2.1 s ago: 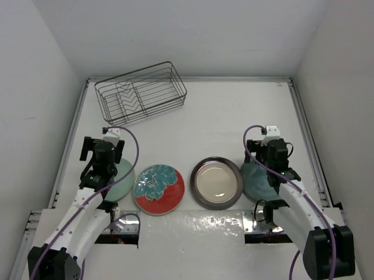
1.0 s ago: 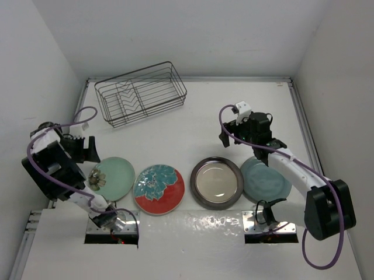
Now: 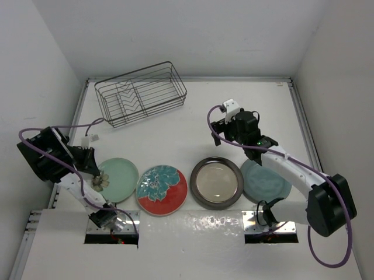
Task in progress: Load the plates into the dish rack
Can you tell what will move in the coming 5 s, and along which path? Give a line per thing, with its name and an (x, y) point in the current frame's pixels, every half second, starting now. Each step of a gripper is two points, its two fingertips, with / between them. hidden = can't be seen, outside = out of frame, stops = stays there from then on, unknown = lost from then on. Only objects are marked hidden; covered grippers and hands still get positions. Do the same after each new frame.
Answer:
light green flower plate: (115, 180) (91, 149) (80, 117) (70, 59) (114, 56) (131, 61) (117, 66) (121, 69) (122, 75) (124, 81) (124, 79)
robot's left gripper: (98, 174)/(99, 174) (75, 132)/(76, 132) (62, 113)/(63, 114) (57, 47)/(58, 48) (113, 47)/(114, 48) (121, 47)/(122, 48) (107, 51)/(108, 52) (112, 54)/(113, 55) (115, 58)/(115, 59) (117, 66)/(118, 68) (111, 53)/(120, 65)
robot's right gripper: (212, 133)/(231, 124) (215, 132)/(234, 122) (215, 130)/(234, 120) (214, 133)/(232, 121) (206, 126)/(222, 114) (204, 125)/(221, 113) (204, 125)/(220, 114) (204, 128)/(220, 116) stops

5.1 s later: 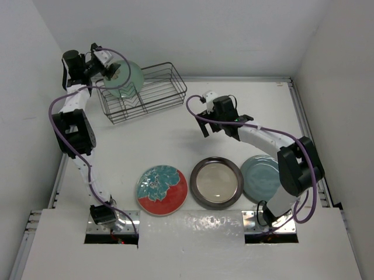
light green flower plate: (124, 79) (124, 79) (124, 79) (124, 80) (124, 83) (124, 91) stops
wire dish rack: (141, 93) (141, 93) (141, 93) (141, 94) (141, 97) (143, 105) (140, 107) stops
robot's left gripper: (110, 52)/(120, 64) (98, 58)/(112, 64) (91, 85)/(105, 83) (97, 100)/(109, 98) (103, 104)/(105, 104) (102, 115)/(106, 114) (83, 92)/(104, 90) (162, 122)/(167, 139) (160, 157)/(162, 174) (159, 168)/(159, 176) (158, 171)/(158, 173)
robot's right gripper: (203, 129)/(220, 118) (185, 75)/(202, 70) (181, 85)/(192, 84) (180, 87)/(184, 86) (183, 90)/(184, 90) (185, 99)/(186, 99) (171, 101)/(188, 94) (200, 116)/(219, 105) (219, 144)/(238, 135) stops

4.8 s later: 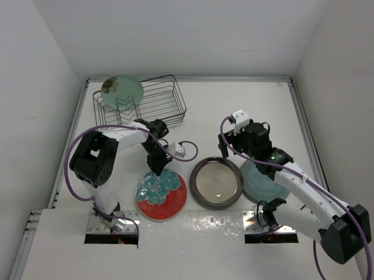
red and teal plate: (161, 195) (160, 185) (159, 172) (162, 152) (164, 129) (157, 96) (125, 91) (121, 90) (123, 91) (124, 94) (124, 100)
robot's left gripper: (159, 172)/(159, 174) (159, 158)/(159, 160) (157, 148)/(157, 150) (159, 133)/(160, 134) (163, 114)/(163, 115) (157, 75)/(157, 76) (121, 71)/(122, 73) (111, 65)/(112, 66) (119, 72)/(119, 73) (121, 76)/(121, 77) (120, 78)/(121, 83)
robot's right gripper: (219, 145)/(238, 135) (218, 144)/(237, 134) (214, 144)/(232, 134) (213, 142)/(231, 132) (212, 140)/(230, 130) (209, 134)/(227, 124) (202, 134)/(219, 123) (195, 129)/(212, 119) (193, 126)/(210, 117) (194, 128)/(210, 118) (195, 129)/(212, 120)

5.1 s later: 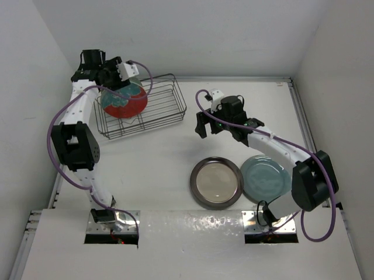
beige plate with dark rim: (217, 183) (217, 183) (213, 184) (202, 184) (190, 174) (189, 169) (181, 148) (154, 98) (132, 93) (121, 91) (125, 99)
robot's left gripper: (116, 70)/(122, 83) (114, 51)/(126, 69) (155, 104)/(161, 122) (163, 116)/(170, 134) (179, 137)/(182, 156) (183, 148)/(186, 158) (181, 134)/(182, 136) (147, 82)/(148, 85) (114, 78)/(115, 80) (116, 77)/(117, 79) (119, 84)/(120, 86)
robot's right gripper: (196, 129)/(213, 121) (216, 157)/(231, 151) (219, 167)/(228, 159) (215, 168)/(216, 167) (198, 152)/(198, 151) (195, 149)/(195, 148) (195, 146)/(206, 130) (211, 125)/(228, 110) (203, 121)/(218, 106) (197, 114)/(211, 99) (197, 116)/(210, 102)

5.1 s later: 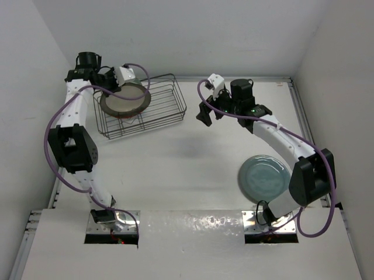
blue-grey plate: (265, 180) (265, 180) (265, 180) (265, 180) (258, 174) (239, 175) (235, 179) (221, 173) (209, 169) (200, 168) (201, 169)
robot's left gripper: (120, 87)/(120, 89) (119, 82)/(124, 92) (118, 63)/(130, 83) (148, 65)/(158, 85) (149, 73)/(159, 92) (151, 75)/(160, 94) (154, 76)/(162, 96) (155, 80)/(163, 100) (179, 106)/(179, 127) (203, 135)/(198, 153) (205, 148)/(204, 151)
robot's right gripper: (197, 116)/(210, 102) (201, 117)/(216, 104) (247, 124)/(268, 128) (283, 165)/(299, 181) (272, 162)/(281, 169) (247, 155)/(253, 158) (246, 164)/(255, 169) (238, 172)/(239, 172) (227, 155)/(228, 155) (217, 151)/(218, 151) (218, 153)/(219, 152)

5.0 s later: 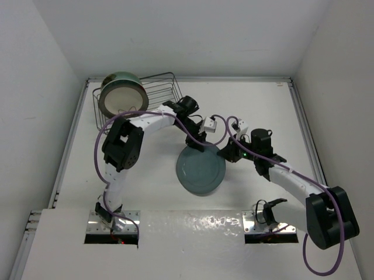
blue-grey plate: (201, 169) (199, 169) (190, 152) (179, 130) (132, 84) (118, 89) (126, 98) (125, 100) (124, 107) stops
robot's left gripper: (206, 147)/(204, 151) (202, 149)/(202, 151) (195, 135)/(195, 137) (182, 117)/(182, 119) (133, 74)/(134, 76) (114, 76)/(115, 78) (124, 86)/(125, 88) (121, 87)/(121, 89) (120, 95)/(121, 96) (119, 86)/(124, 97) (100, 52)/(114, 68)
robot's right gripper: (217, 152)/(218, 151) (215, 155)/(220, 151) (226, 144)/(245, 137) (229, 145)/(249, 139) (223, 140)/(242, 133) (217, 132)/(234, 125) (213, 130)/(230, 123) (212, 131)/(229, 124) (211, 127)/(227, 120) (211, 129)/(227, 122) (221, 126)/(240, 123)

